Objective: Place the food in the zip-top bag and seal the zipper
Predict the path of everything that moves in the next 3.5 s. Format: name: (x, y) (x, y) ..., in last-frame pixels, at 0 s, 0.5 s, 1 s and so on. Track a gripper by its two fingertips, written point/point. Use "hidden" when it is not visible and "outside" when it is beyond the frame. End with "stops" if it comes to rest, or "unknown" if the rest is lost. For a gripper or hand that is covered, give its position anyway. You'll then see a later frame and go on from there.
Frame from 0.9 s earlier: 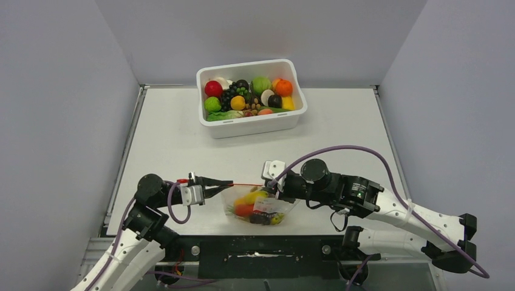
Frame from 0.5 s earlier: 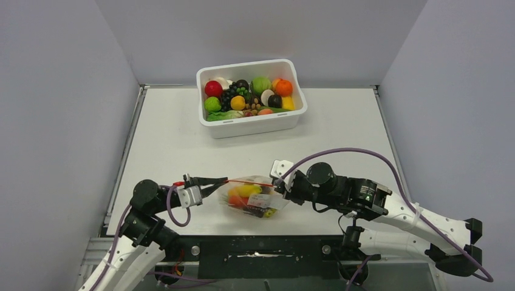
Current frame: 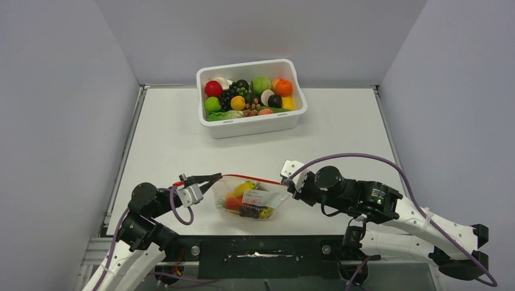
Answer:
clear zip-top bag with red zipper: (250, 197) (255, 194) (249, 198) (248, 192) (253, 173) (256, 169) stops
yellow toy bananas: (252, 195) (256, 194) (250, 200) (253, 197) (263, 185) (262, 177) stops
orange toy carrot: (233, 203) (238, 199) (232, 202) (231, 192) (239, 172) (246, 161) stops
yellow toy bell pepper: (232, 199) (237, 195) (232, 202) (232, 201) (238, 192) (238, 183) stops
dark toy grapes: (250, 211) (256, 206) (248, 211) (246, 202) (250, 179) (251, 171) stops
robot's left gripper: (222, 174)/(222, 174) (221, 172)/(221, 172) (218, 175)/(218, 175) (218, 170)/(218, 170) (209, 158)/(219, 163) (199, 155)/(215, 161) (190, 146)/(207, 148) (184, 136)/(202, 136)
robot's right gripper: (290, 186)/(291, 184) (298, 182)/(298, 180) (292, 188)/(293, 187) (286, 167)/(287, 166) (294, 154)/(295, 153) (297, 156)/(298, 155) (293, 149)/(315, 141) (307, 138)/(331, 134)

